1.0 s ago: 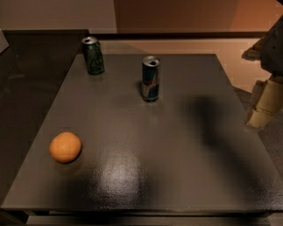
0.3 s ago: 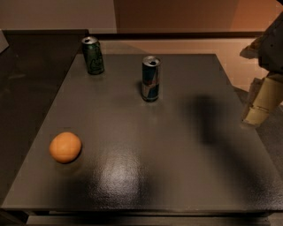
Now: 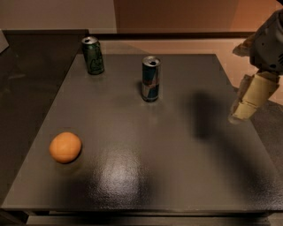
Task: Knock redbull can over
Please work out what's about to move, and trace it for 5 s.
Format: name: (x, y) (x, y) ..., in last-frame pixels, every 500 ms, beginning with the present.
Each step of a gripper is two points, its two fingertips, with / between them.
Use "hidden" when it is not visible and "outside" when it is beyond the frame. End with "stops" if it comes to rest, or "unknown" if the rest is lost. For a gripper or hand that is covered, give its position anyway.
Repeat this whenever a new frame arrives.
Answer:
blue and silver Red Bull can: (151, 79) (151, 79) (151, 79) (151, 79) (151, 79) (151, 79) (151, 79) (150, 79) (149, 79) (157, 77) (166, 79)
robot gripper: (233, 120)/(234, 52) (217, 110)/(224, 49) (202, 98)/(215, 45) (186, 94)/(199, 46) (172, 94)/(184, 50) (163, 93)/(174, 51) (153, 92)/(163, 54) (146, 89)/(154, 59) (143, 82)/(150, 65) (151, 79)/(157, 63) (160, 82)/(165, 65)

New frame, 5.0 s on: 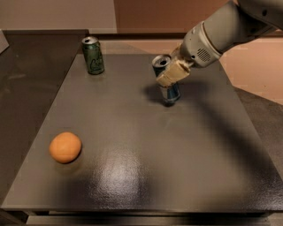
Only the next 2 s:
blue and silver Red Bull can: (166, 79) (178, 84) (186, 90) (185, 93) (183, 96)
robot gripper: (160, 82)/(165, 65) (170, 88)/(174, 72) (177, 95)/(181, 79) (175, 100)/(180, 83) (173, 105)/(178, 88)

